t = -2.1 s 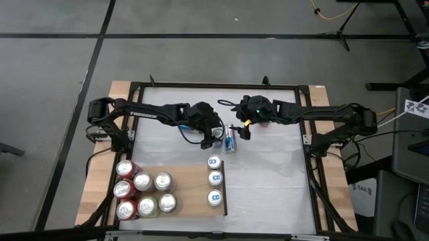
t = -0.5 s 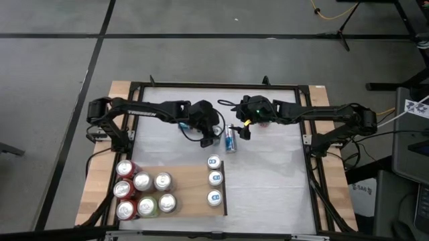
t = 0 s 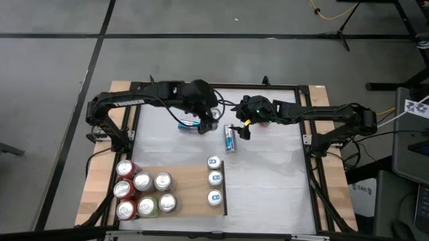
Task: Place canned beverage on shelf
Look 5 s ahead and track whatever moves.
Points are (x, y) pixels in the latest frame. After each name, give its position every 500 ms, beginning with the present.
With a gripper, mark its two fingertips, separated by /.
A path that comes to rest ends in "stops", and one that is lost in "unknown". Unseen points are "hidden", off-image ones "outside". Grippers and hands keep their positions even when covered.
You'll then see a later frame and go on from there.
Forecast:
slim blue and silver can: (214, 119) (200, 125) (188, 152) (191, 175) (194, 191) (195, 196) (194, 197) (194, 197) (194, 197) (194, 199) (194, 201)
robot's left gripper: (215, 111)/(217, 121) (202, 114)/(204, 125) (189, 140)/(193, 152) (190, 168)/(192, 181) (196, 183)/(196, 196) (196, 187)/(197, 200) (196, 188)/(197, 201) (196, 188)/(196, 201) (196, 188)/(197, 201) (196, 186)/(196, 203) (199, 193)/(198, 211)

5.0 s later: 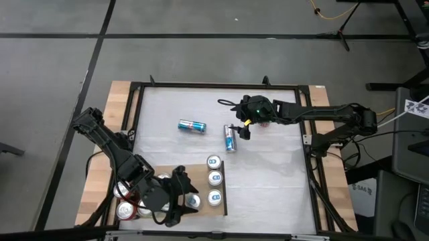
slim blue and silver can: (230, 138) (230, 138) (230, 138) (230, 138) (230, 138) (230, 138) (230, 138) (230, 138) (231, 138) (232, 138) (225, 123)
robot's left gripper: (198, 193)/(198, 210) (200, 187)/(199, 204) (188, 152)/(189, 167) (183, 125)/(187, 136) (184, 97)/(189, 107) (187, 91)/(194, 98) stops
robot's right gripper: (229, 127)/(231, 110) (229, 127)/(231, 110) (227, 126)/(233, 112) (227, 127)/(235, 118) (233, 127)/(243, 121) (231, 130)/(242, 124) (224, 128)/(236, 125) (223, 130)/(235, 127) (223, 130)/(235, 127) (225, 131)/(233, 129) (216, 118)/(223, 116)

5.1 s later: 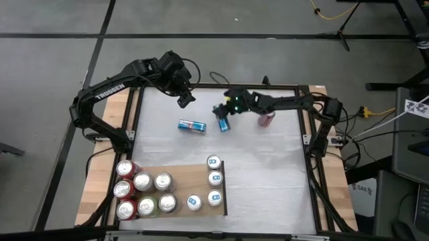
slim blue and silver can: (222, 118) (212, 102) (211, 100) (210, 101) (209, 102) stops
robot's left gripper: (189, 91)/(195, 100) (192, 88)/(196, 99) (192, 78)/(200, 84) (191, 77)/(199, 85) (191, 83)/(203, 87) (192, 87)/(205, 89) (196, 85)/(208, 85) (199, 90)/(212, 91) (199, 89)/(211, 90) (199, 91)/(207, 92) (199, 90)/(207, 91)
robot's right gripper: (214, 112)/(220, 109) (203, 98)/(206, 91) (202, 96)/(204, 87) (200, 102)/(202, 92) (200, 101)/(202, 91) (197, 96)/(199, 86) stops

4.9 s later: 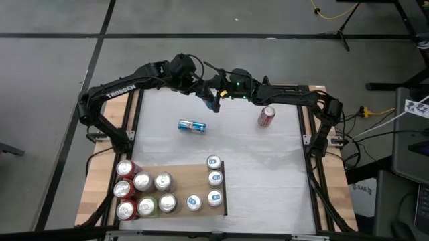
slim blue and silver can: (207, 99) (207, 98) (207, 98) (206, 96) (197, 101) (192, 115) (192, 135) (192, 146) (192, 156) (193, 165) (192, 168)
robot's left gripper: (199, 91)/(207, 92) (200, 90)/(207, 91) (200, 89)/(207, 90) (197, 87)/(204, 88) (189, 88)/(197, 89) (183, 107)/(190, 109) (182, 132)/(189, 135) (182, 147)/(189, 150) (184, 154)/(190, 160) (185, 158)/(191, 166) (186, 161)/(191, 170)
robot's right gripper: (198, 95)/(201, 83) (198, 95)/(201, 83) (197, 96)/(201, 82) (200, 99)/(204, 84) (209, 98)/(213, 82) (211, 97)/(215, 81) (213, 101)/(217, 85) (213, 102)/(217, 85) (213, 106)/(215, 89) (212, 112)/(212, 96) (211, 120)/(210, 103)

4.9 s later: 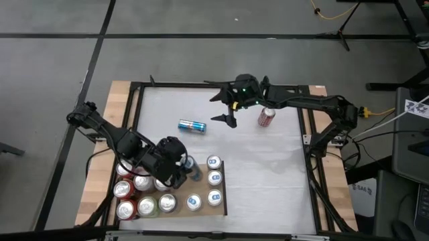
robot's left gripper: (186, 161)/(191, 170) (186, 161)/(191, 170) (186, 161)/(191, 171) (186, 162)/(191, 172) (186, 163)/(191, 173) (187, 159)/(192, 169) (187, 159)/(191, 169) (187, 159)/(191, 169) (187, 158)/(193, 172) (188, 162)/(192, 175) (183, 145)/(188, 157)

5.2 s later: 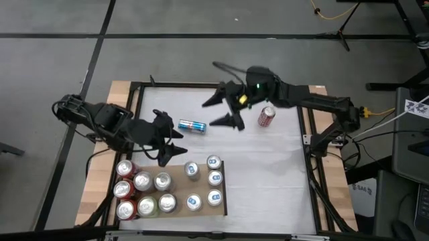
robot's left gripper: (184, 138)/(187, 151) (174, 132)/(178, 144) (179, 135)/(184, 147) (181, 140)/(185, 152) (181, 141)/(185, 153) (180, 141)/(185, 153) (181, 144)/(185, 156) (181, 147)/(185, 160) (180, 154)/(183, 167) (179, 150)/(182, 163) (181, 154)/(184, 167)
robot's right gripper: (209, 124)/(203, 107) (204, 156)/(203, 133) (203, 164)/(202, 142) (197, 168)/(198, 147) stops

